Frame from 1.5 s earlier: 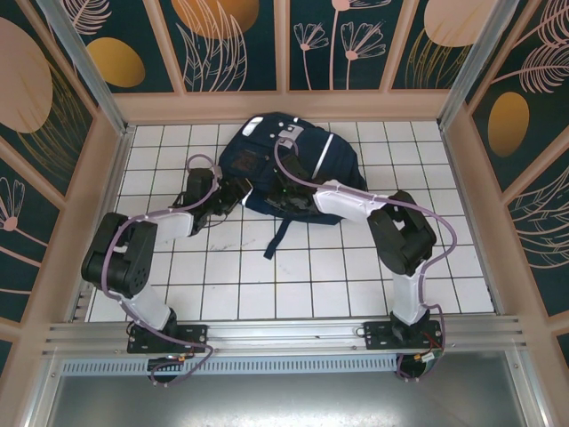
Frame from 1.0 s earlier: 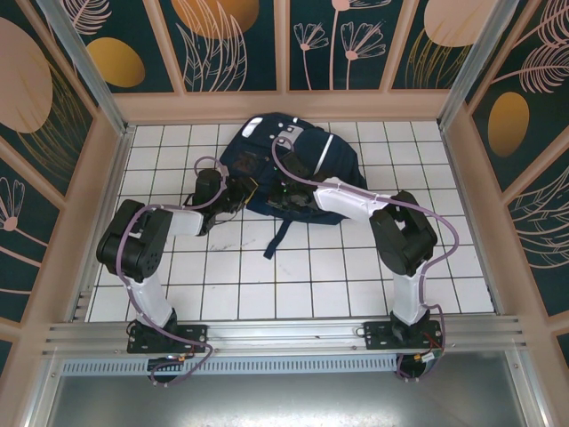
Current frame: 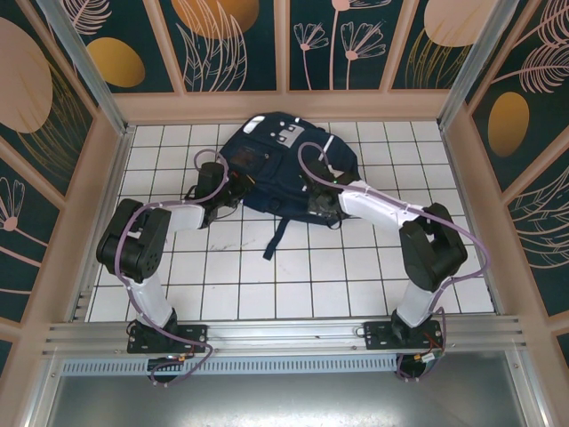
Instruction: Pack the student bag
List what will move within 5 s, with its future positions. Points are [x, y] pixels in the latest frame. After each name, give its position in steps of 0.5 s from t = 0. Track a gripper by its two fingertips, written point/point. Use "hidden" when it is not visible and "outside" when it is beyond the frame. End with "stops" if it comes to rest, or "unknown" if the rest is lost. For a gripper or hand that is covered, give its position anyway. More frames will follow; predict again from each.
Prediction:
navy backpack: [291, 170] [281, 171] [272, 172] [270, 172] [273, 172] [276, 171] [268, 178] [252, 189] [250, 186] stops
left gripper: [250, 184]/[248, 188] [245, 187]/[243, 191] [239, 191]/[238, 194] [235, 191]/[233, 194] [231, 189]/[229, 192] [227, 187]/[226, 190] [226, 186]/[224, 189] [220, 213]/[218, 217] [225, 215]/[221, 223] stops
right gripper: [313, 212]/[310, 208] [292, 213]/[288, 206] [271, 214]/[267, 203] [276, 210]/[271, 200] [297, 203]/[293, 196] [319, 196]/[315, 192] [299, 215]/[296, 211] [261, 237]/[253, 225] [252, 235]/[244, 223] [261, 237]/[257, 231] [272, 227]/[269, 224]

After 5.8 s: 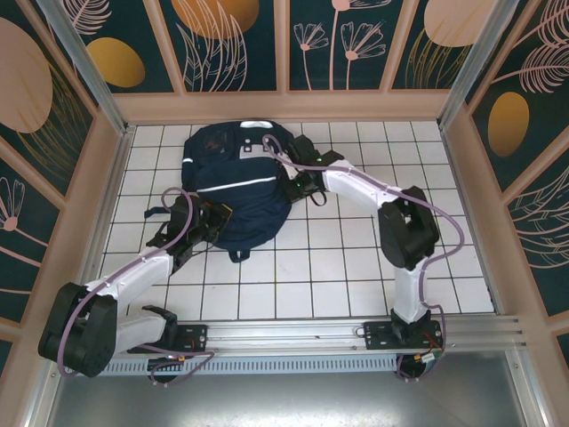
navy backpack: [239, 182] [258, 186] [258, 186] [258, 186] [258, 186] [258, 186] [260, 187] [275, 187] [293, 189] stops
left gripper: [229, 215]/[226, 220] [229, 218]/[226, 222] [228, 217]/[225, 221] [228, 217]/[225, 221] [228, 217]/[225, 221] [228, 217]/[225, 221] [230, 213]/[227, 217] [232, 194]/[231, 197] [196, 176]/[206, 177] [132, 203]/[172, 183] [127, 205]/[172, 186]
right gripper: [290, 200]/[287, 197] [332, 210]/[328, 198] [298, 209]/[294, 201] [297, 215]/[293, 209] [295, 217]/[292, 212] [297, 212]/[294, 207] [308, 197]/[305, 193] [325, 188]/[322, 182] [347, 177]/[350, 165] [386, 178]/[427, 188] [387, 184]/[433, 196]

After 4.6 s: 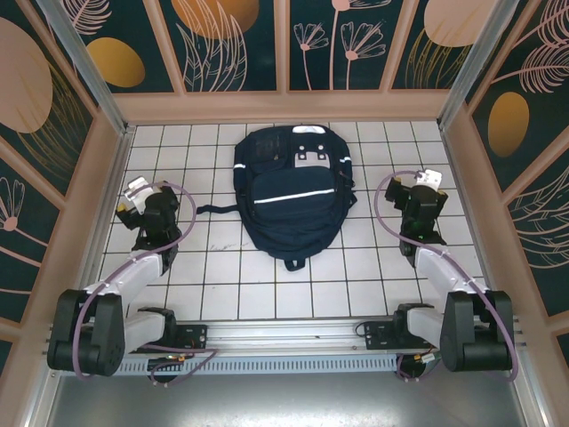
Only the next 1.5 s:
left gripper: [119, 208]/[165, 184] [129, 204]/[173, 186] [134, 204]/[178, 189] [139, 204]/[182, 192]
right gripper: [394, 179]/[442, 192] [385, 186]/[431, 197] [385, 189]/[429, 199] [385, 193]/[428, 200]

